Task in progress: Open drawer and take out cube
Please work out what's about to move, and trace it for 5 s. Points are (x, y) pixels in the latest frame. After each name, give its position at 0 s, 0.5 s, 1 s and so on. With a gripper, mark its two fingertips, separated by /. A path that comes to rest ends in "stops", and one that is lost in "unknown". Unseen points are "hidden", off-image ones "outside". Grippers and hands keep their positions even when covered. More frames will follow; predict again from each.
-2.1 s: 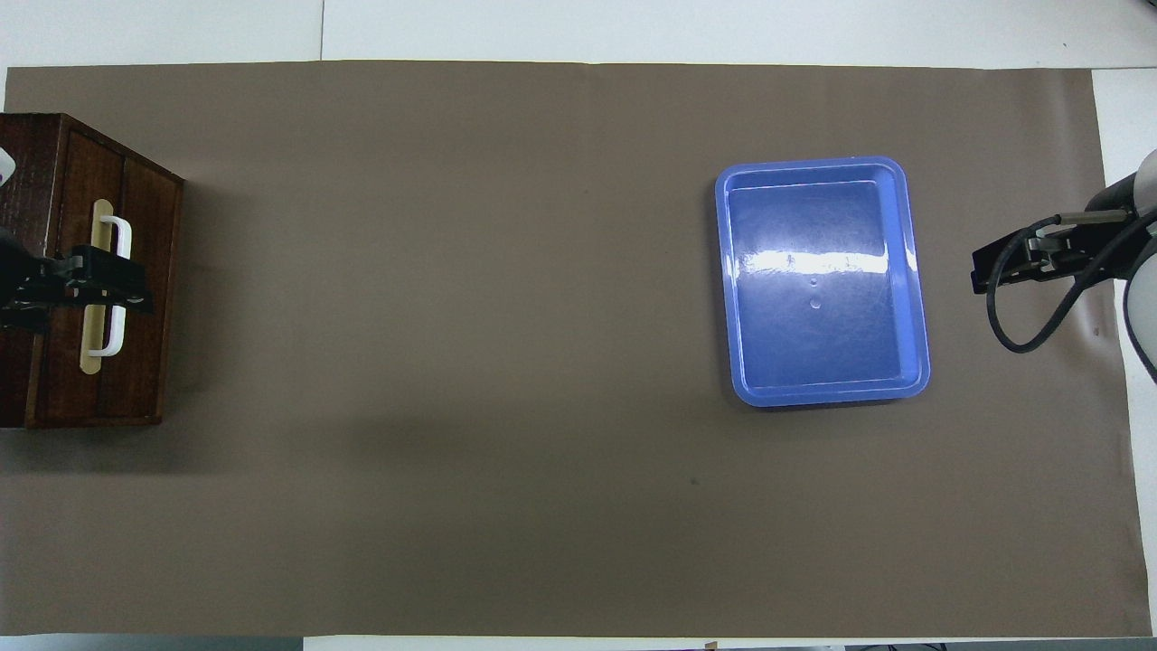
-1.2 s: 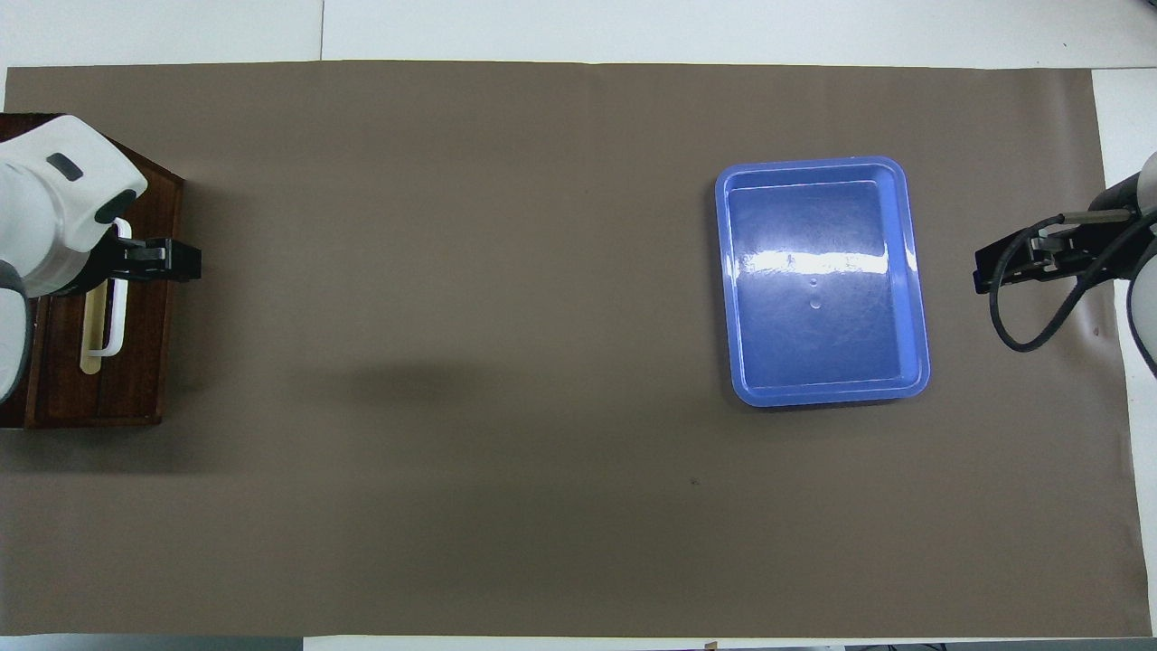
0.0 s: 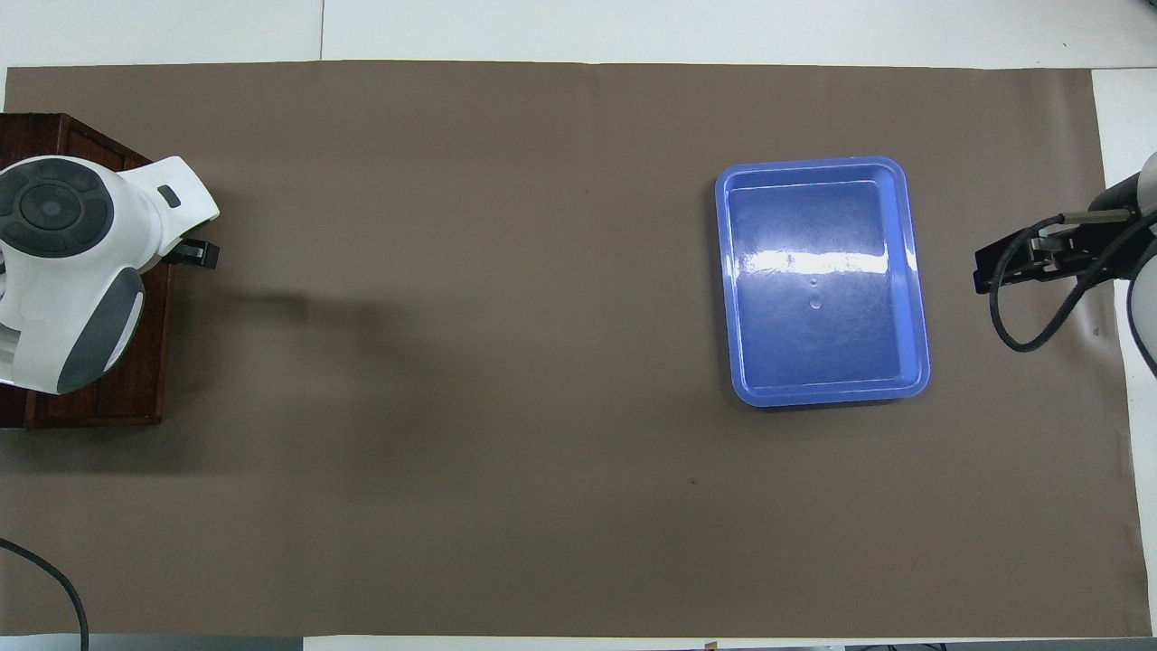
wooden drawer with white handle: (87, 284) (93, 283) (111, 282) (134, 283) (156, 284) stops
robot's left gripper: (192, 259)/(108, 242) (203, 265)/(121, 250) (282, 257)/(205, 254) (331, 257)/(257, 261) (352, 260)/(279, 263) (336, 249)/(261, 257) (325, 238)/(247, 251) (192, 196)/(112, 239) (103, 194)/(77, 272) (114, 237)/(109, 313) (123, 243)/(127, 317)

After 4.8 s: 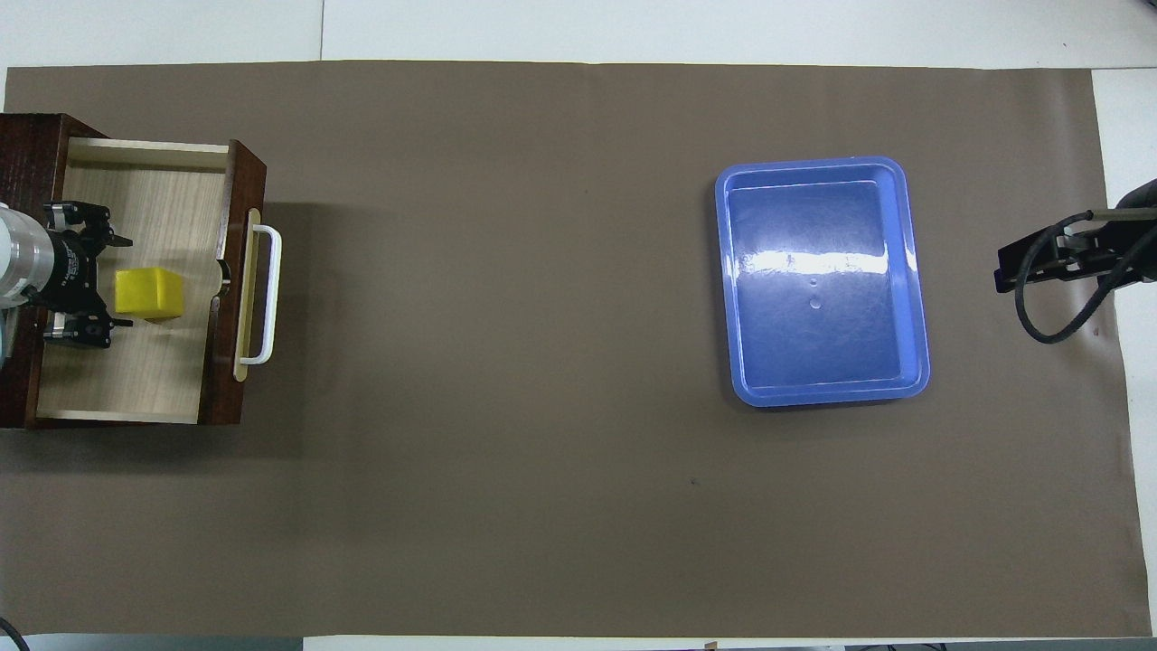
yellow cube: (150, 293) (148, 277) (175, 233) (278, 226) (496, 302) (525, 306) stops
robot's left gripper: (118, 243)/(119, 318) (130, 257)/(134, 309) (152, 214)/(158, 260) (352, 222)/(363, 269) (499, 281)/(507, 329) stops
robot's right gripper: (1099, 280)/(1002, 281) (1099, 280)/(1002, 281) (1099, 280)/(1002, 281) (1107, 281)/(1010, 281) (1120, 284)/(1023, 271) (1015, 298)/(955, 233) (796, 275)/(775, 197) (669, 290)/(656, 211) (636, 296)/(617, 220) (609, 282)/(586, 211) (574, 305)/(548, 235)

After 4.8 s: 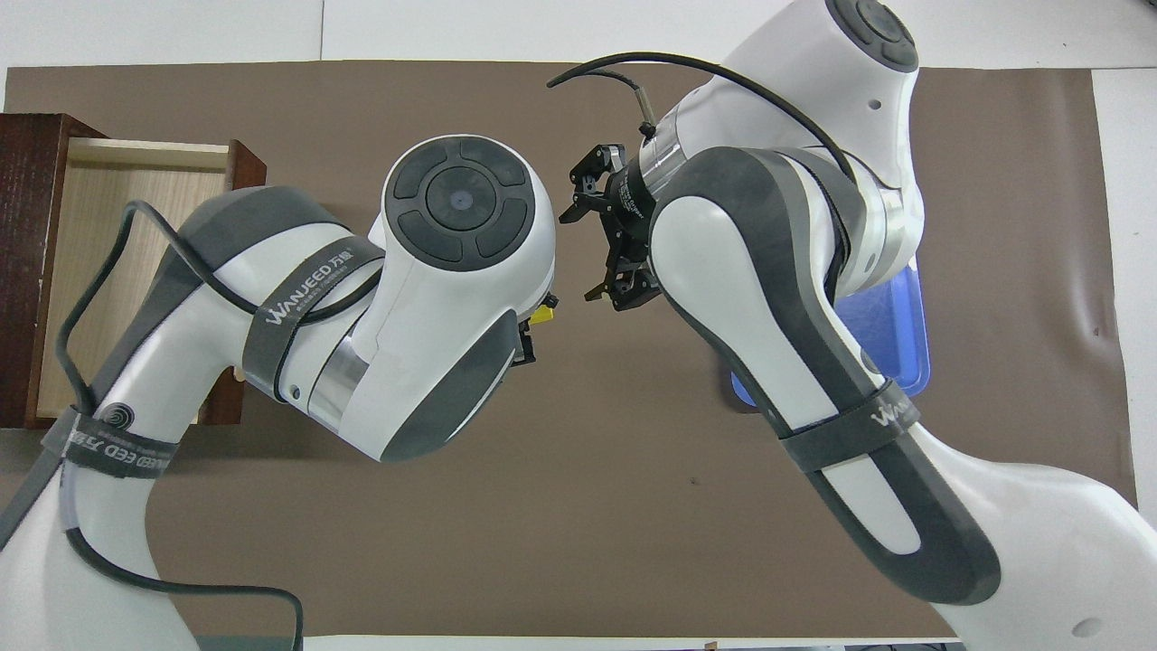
wooden drawer with white handle: (150, 282) (150, 282) (150, 282) (150, 282) (150, 282) (150, 282) (150, 282) (144, 282) (124, 282) (97, 283) (87, 284)
yellow cube: (524, 302) (524, 302) (524, 302) (523, 300) (530, 293) (618, 231) (761, 215) (814, 257) (826, 285) (815, 297) (812, 304)
robot's left gripper: (501, 275)/(512, 321) (501, 275)/(513, 321) (501, 275)/(513, 321) (499, 272)/(511, 318) (499, 264)/(513, 322) (425, 234)/(441, 311) (304, 224)/(304, 297) (240, 225)/(232, 297) (186, 223)/(175, 296) (103, 235)/(89, 307) (93, 231)/(76, 304)
robot's right gripper: (581, 300)/(556, 231) (566, 306)/(541, 237) (544, 317)/(522, 255) (540, 313)/(524, 267) (546, 308)/(530, 262) (632, 249)/(622, 203) (803, 234)/(797, 194) (838, 286)/(833, 250) (837, 304)/(832, 268) (826, 318)/(815, 282) (826, 322)/(815, 286)

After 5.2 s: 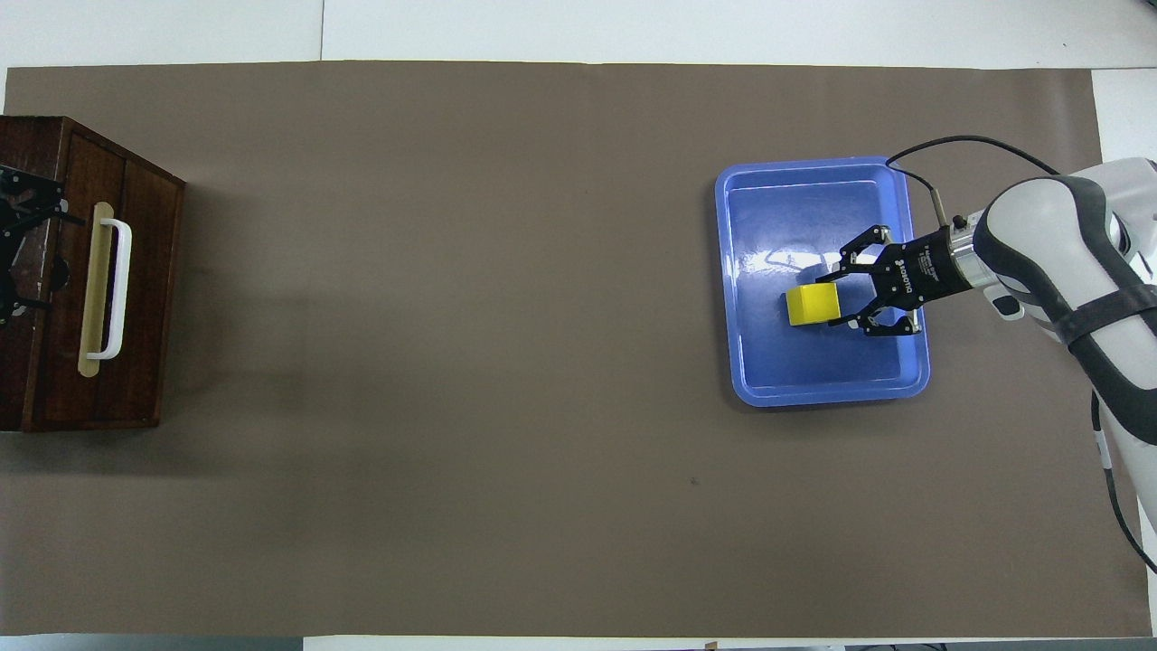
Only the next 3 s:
robot's left gripper: (68, 221)/(37, 298) (118, 263)/(31, 314) (166, 306)/(69, 322) (178, 309)/(81, 316) (169, 314)/(71, 315) (164, 315)/(66, 315) (142, 312)/(44, 317)
robot's right gripper: (827, 321)/(816, 284) (862, 298)/(844, 244) (942, 299)/(903, 225) (1084, 301)/(991, 247) (1089, 289)/(985, 265) (1088, 274)/(986, 271) (1087, 293)/(988, 288)

